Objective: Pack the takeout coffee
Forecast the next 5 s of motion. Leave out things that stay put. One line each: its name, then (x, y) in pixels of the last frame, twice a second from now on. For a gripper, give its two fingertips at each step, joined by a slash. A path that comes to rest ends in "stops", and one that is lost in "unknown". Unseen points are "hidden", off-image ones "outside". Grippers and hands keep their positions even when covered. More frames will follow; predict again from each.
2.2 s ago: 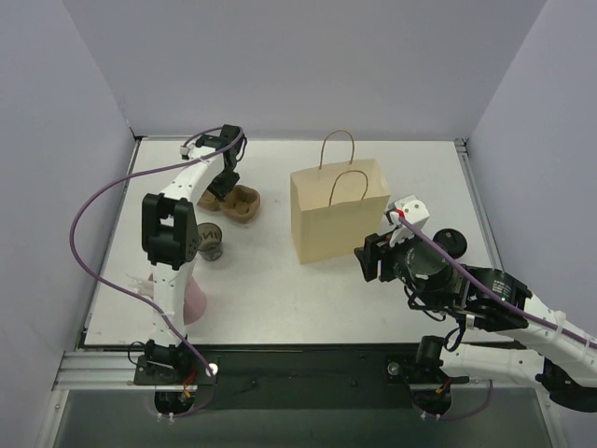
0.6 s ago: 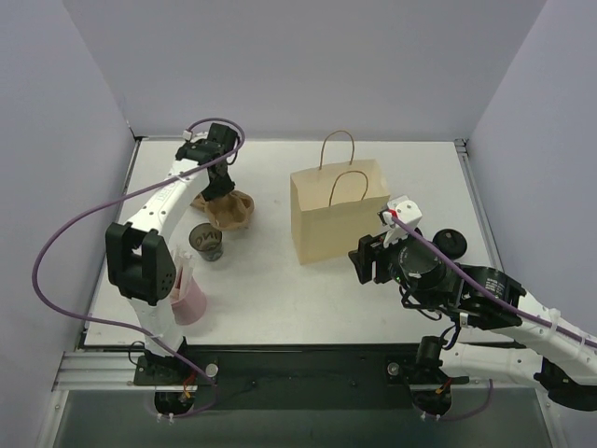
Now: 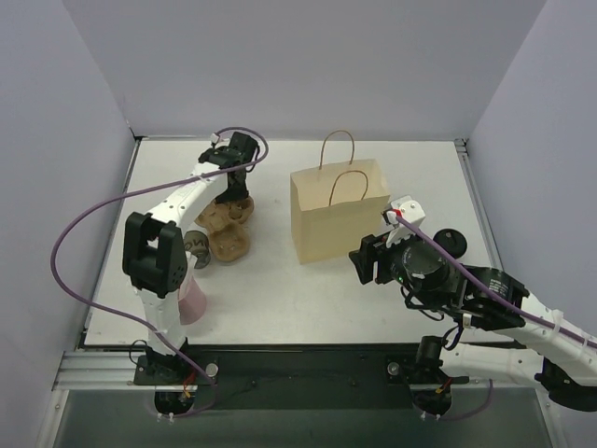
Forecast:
brown pulp cup carrier: (222, 231) (222, 231) (222, 231) (222, 231) (222, 231) (225, 226) (247, 183) (294, 144) (325, 150) (331, 153) (331, 161)
robot's left gripper: (222, 202)/(235, 199) (214, 220)/(231, 214) (206, 227)/(222, 219) (208, 225)/(221, 218) (210, 225)/(221, 219) (210, 225)/(223, 220) (239, 172)/(253, 172) (285, 139)/(296, 149) (318, 144)/(326, 155) (322, 148)/(330, 159) (326, 156)/(333, 168)
robot's right gripper: (351, 253)/(369, 245) (354, 253)/(372, 245) (354, 254)/(372, 246) (354, 254)/(372, 246) (354, 254)/(372, 246) (353, 255)/(371, 247) (376, 263)/(393, 254) (375, 268)/(392, 259) (369, 230)/(389, 218) (375, 187)/(398, 171) (353, 191)/(366, 175)

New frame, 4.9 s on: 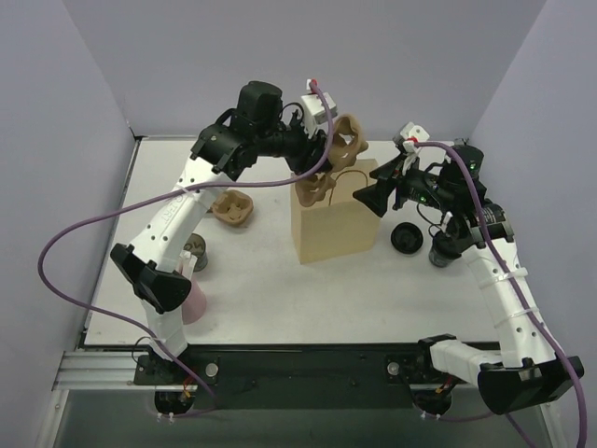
brown pulp cup carrier: (331, 161) (333, 165) (336, 174) (330, 189) hidden hidden hidden hidden hidden hidden hidden
robot's left gripper: (325, 155)/(331, 167) (328, 160)/(334, 171) (334, 166)/(341, 178) (335, 181)/(341, 191) (340, 189)/(341, 192) (328, 176)/(338, 187) (271, 156)/(303, 175) (259, 191)/(291, 202) (257, 199)/(288, 208) (264, 196)/(292, 190) (277, 188)/(307, 182)
robot's right gripper: (354, 192)/(368, 175) (352, 189)/(352, 188) (356, 200)/(356, 200) (356, 206)/(356, 206) (357, 210)/(357, 210) (357, 212)/(360, 208) (357, 198)/(386, 186) (373, 214)/(404, 211) (382, 217)/(416, 223) (389, 184)/(423, 193) (382, 187)/(411, 193)

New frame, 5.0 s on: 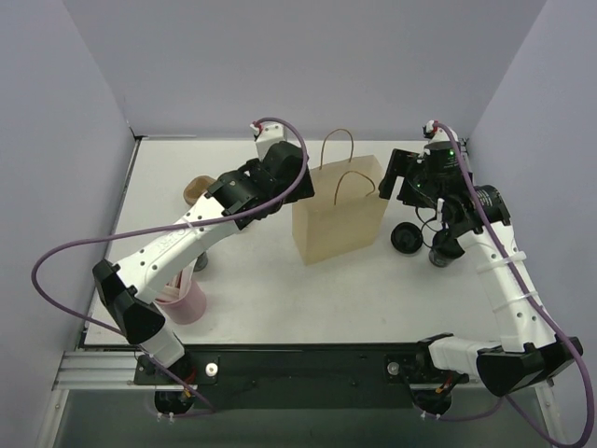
paper bag with handles: (340, 210) (340, 216) (332, 213) (334, 227) (336, 239) (330, 249) (328, 243) (329, 233) (327, 227) (326, 224) (327, 222)
robot's left gripper: (277, 189)/(306, 183) (289, 195)/(290, 195) (287, 193)/(287, 193) (289, 211)/(289, 211) (295, 237)/(295, 237) (291, 257)/(291, 257) (290, 250)/(290, 250) (294, 239)/(294, 239) (278, 208)/(278, 208) (286, 208)/(286, 208) (286, 207)/(286, 207)
robot's right gripper: (382, 187)/(411, 193) (384, 182)/(410, 188) (385, 186)/(408, 191) (388, 224)/(409, 228) (390, 241)/(410, 243) (397, 250)/(418, 252) (411, 227)/(436, 234) (440, 215)/(470, 233) (443, 228)/(468, 246) (440, 229)/(466, 246) (438, 238)/(462, 252)

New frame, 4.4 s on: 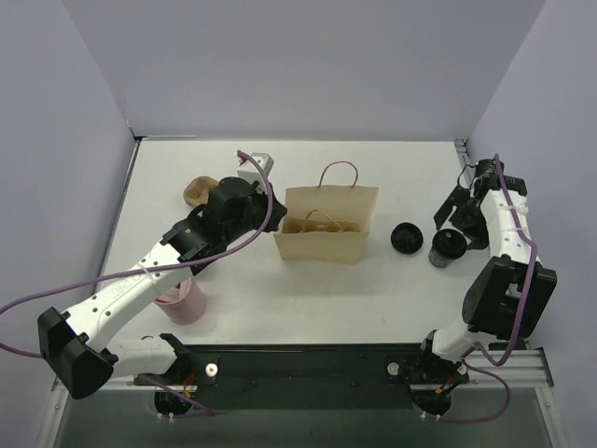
paper bag with handles: (326, 224) (327, 223) (327, 221) (326, 216) (326, 215) (326, 214) (328, 217) (325, 224) (318, 235) (313, 242) (313, 243)
dark coffee cup with black lid: (447, 247) (447, 247) (446, 246) (439, 233) (441, 222) (414, 174) (353, 198) (339, 221) hidden hidden hidden
robot's left gripper: (285, 209)/(285, 209) (286, 207)/(286, 207) (281, 203)/(290, 205) (271, 192)/(287, 193) (274, 189)/(289, 191) (285, 186)/(285, 186) (293, 190)/(293, 190) (288, 200)/(288, 200) (278, 224)/(278, 224) (262, 229)/(272, 233) (258, 227)/(274, 233)
robot's right gripper: (440, 230)/(466, 247) (438, 237)/(463, 252) (440, 238)/(460, 251) (429, 229)/(451, 240) (432, 212)/(457, 222) (411, 173)/(440, 177) (357, 208)/(382, 196) (339, 232)/(360, 214) (328, 255)/(345, 234) (320, 264)/(335, 242) (317, 264)/(333, 242)

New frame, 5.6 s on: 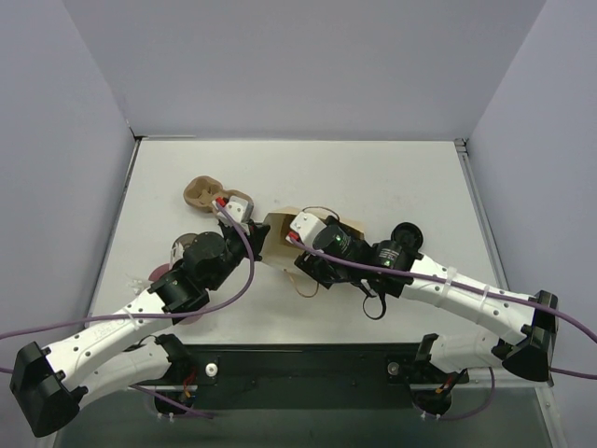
robot's left gripper: (268, 225)/(268, 225) (272, 228)/(272, 228) (274, 231)/(274, 231) (271, 232)/(271, 232) (271, 233)/(271, 233) (269, 232)/(269, 232) (274, 235)/(274, 235) stops
robot's right gripper: (319, 266)/(335, 245) (326, 257)/(338, 235) (329, 253)/(338, 230) (331, 253)/(337, 229) (335, 250)/(341, 227) (330, 246)/(334, 223) (332, 247)/(337, 224) (332, 245)/(338, 223) (332, 243)/(338, 221) (327, 240)/(334, 218) (326, 236)/(334, 215)

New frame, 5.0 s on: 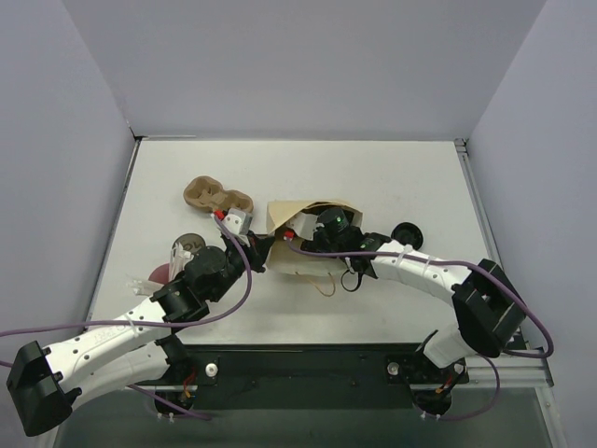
paper bag with handles: (312, 238) (312, 236) (314, 236) (318, 236) (322, 237) (323, 235) (325, 234) (324, 234) (323, 231) (322, 227) (323, 224)
robot's left gripper: (274, 236)/(274, 236) (274, 237)/(274, 237) (275, 235)/(275, 235) (277, 229)/(277, 229) (277, 230)/(277, 230) (280, 227)/(280, 227) (280, 226)/(280, 226) (281, 225)/(281, 225) (280, 222)/(282, 223) (271, 210)/(287, 214) (256, 194)/(280, 199)
robot's right gripper: (326, 236)/(334, 215) (323, 233)/(331, 212) (322, 234)/(332, 210) (330, 238)/(341, 214) (334, 247)/(345, 220) (334, 250)/(346, 222) (334, 251)/(347, 220) (334, 251)/(346, 224) (334, 249)/(345, 224) (331, 238)/(342, 215) (327, 216)/(340, 197)

